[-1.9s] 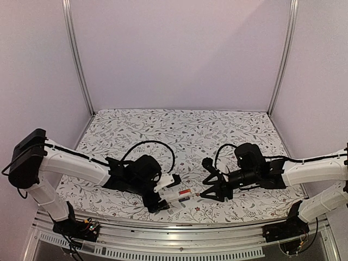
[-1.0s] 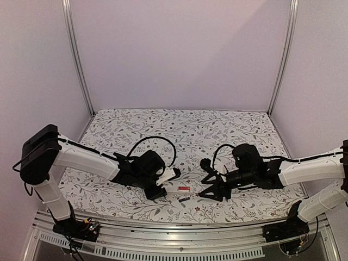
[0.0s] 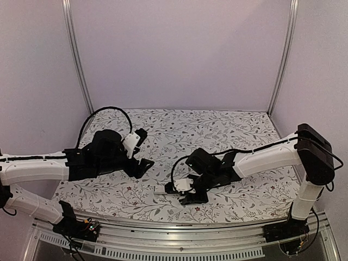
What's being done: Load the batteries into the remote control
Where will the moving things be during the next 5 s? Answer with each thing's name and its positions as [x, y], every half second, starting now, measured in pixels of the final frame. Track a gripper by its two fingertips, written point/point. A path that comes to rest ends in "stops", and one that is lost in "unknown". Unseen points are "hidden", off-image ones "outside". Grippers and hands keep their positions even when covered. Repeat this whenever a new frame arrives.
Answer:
dark battery: [184, 200] [184, 200] [184, 200] [182, 191] [181, 185] [183, 188] stops
robot's right gripper: [183, 204]/[182, 196] [184, 201]/[183, 197] [184, 200]/[184, 200] [178, 187]/[178, 187] [181, 186]/[181, 185] [182, 188]/[182, 187] [183, 188]/[183, 188] [184, 188]/[184, 187] [184, 189]/[184, 186] [183, 190]/[182, 185] [179, 182]/[180, 180]

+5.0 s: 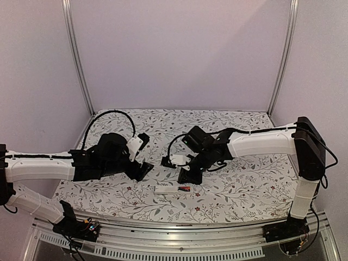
robot's left gripper: [138, 154]/[153, 166] [138, 154]/[153, 166] [138, 154]/[152, 166] [138, 155]/[153, 167] [141, 161]/[156, 171] [142, 172]/[155, 179] [144, 176]/[155, 183] stops
robot's right gripper: [179, 182]/[180, 180] [179, 187]/[179, 186] [180, 187]/[180, 187] [185, 189]/[186, 188] [175, 177]/[179, 172] [175, 182]/[180, 179] [178, 187]/[180, 186] [180, 188]/[181, 187] [174, 186]/[179, 183] [182, 183]/[182, 183] [182, 183]/[182, 183]

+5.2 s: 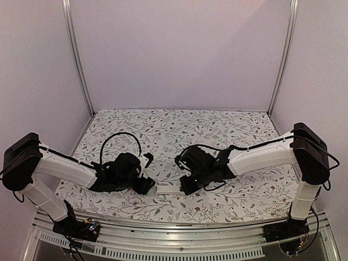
white battery cover: hidden hidden hidden hidden hidden [218, 164] [216, 164] [211, 166] [207, 169] [208, 171] [210, 173]
robot's left gripper: [143, 175]/[155, 183] [143, 175]/[155, 183] [143, 175]/[154, 183] [142, 174]/[154, 182] [140, 167]/[156, 177] [139, 162]/[156, 173] [139, 162]/[156, 174] [139, 163]/[156, 175] [139, 163]/[155, 175] [139, 159]/[156, 170] [133, 147]/[151, 155]
robot's right gripper: [183, 186]/[183, 186] [186, 184]/[186, 184] [188, 184]/[188, 184] [187, 183]/[187, 183] [199, 142]/[216, 137] [206, 159]/[217, 150] [206, 161]/[214, 154] [206, 161]/[209, 157] [208, 176]/[212, 172] [202, 162]/[207, 159] [193, 166]/[197, 163]

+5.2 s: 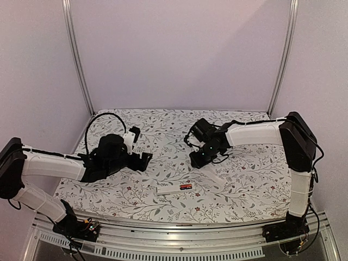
white battery cover: [211, 174] [211, 174] [211, 174] [210, 174] [205, 160] [185, 146] [167, 140] [164, 143] [163, 142] stops
robot's left gripper: [133, 147]/[151, 155] [133, 148]/[151, 156] [135, 149]/[152, 157] [135, 149]/[152, 157] [134, 143]/[150, 150] [146, 137]/[163, 148] [151, 130]/[167, 134] [158, 130]/[162, 131] [159, 128]/[159, 128] stops
robot's right gripper: [193, 165]/[197, 163] [196, 164]/[199, 163] [197, 165]/[199, 164] [198, 164]/[198, 164] [196, 146]/[196, 146] [172, 124]/[172, 124] [156, 116]/[156, 116] [156, 116]/[156, 116] [155, 125]/[162, 117] [171, 147]/[173, 128] [162, 150]/[162, 147]

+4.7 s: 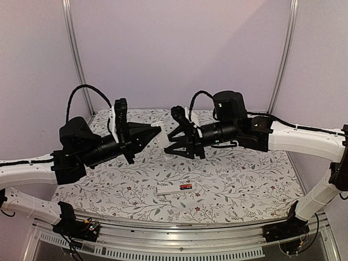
white battery cover: [163, 141] [161, 141] [161, 130] [160, 109] [155, 112] [153, 114] [151, 114] [147, 117] [153, 133] [156, 141] [156, 142]
robot's left gripper: [160, 128]/[160, 128] [155, 121]/[159, 128] [144, 111]/[156, 124] [144, 110]/[163, 114] [148, 106]/[163, 107] [151, 104]/[160, 104] [153, 104]/[159, 105] [151, 105]/[155, 108] [163, 131]/[164, 141] [165, 135]/[165, 146] [165, 136]/[165, 147]
robot's right gripper: [165, 151]/[165, 140] [162, 147]/[161, 145] [163, 137]/[163, 137] [162, 113]/[162, 113] [158, 117]/[158, 117] [155, 119]/[155, 118] [155, 118]/[155, 118] [156, 137]/[170, 110] [167, 160]/[166, 127] [159, 160]/[156, 140] [157, 158]/[154, 149]

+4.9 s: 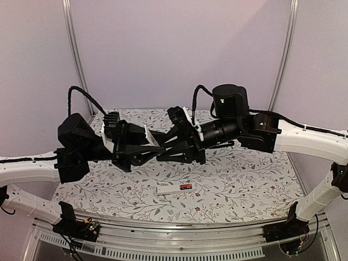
white battery cover: [156, 142] [158, 138] [176, 162] [176, 176] [175, 183] [174, 185] stops
robot's left gripper: [165, 136]/[165, 147] [148, 111]/[154, 148] [109, 130]/[123, 132] [108, 158]/[125, 157] [103, 163]/[118, 163] [103, 161]/[118, 162] [103, 157]/[118, 158] [102, 156]/[118, 157] [103, 156]/[119, 158] [132, 162]/[150, 176] [159, 180]/[167, 203]
robot's right gripper: [157, 158]/[154, 149] [161, 153]/[160, 145] [183, 168]/[185, 162] [185, 185]/[185, 179] [181, 186]/[180, 180] [179, 190]/[178, 185] [179, 190]/[178, 184] [180, 191]/[179, 184] [181, 193]/[180, 181] [181, 179]/[182, 163] [199, 166]/[210, 161]

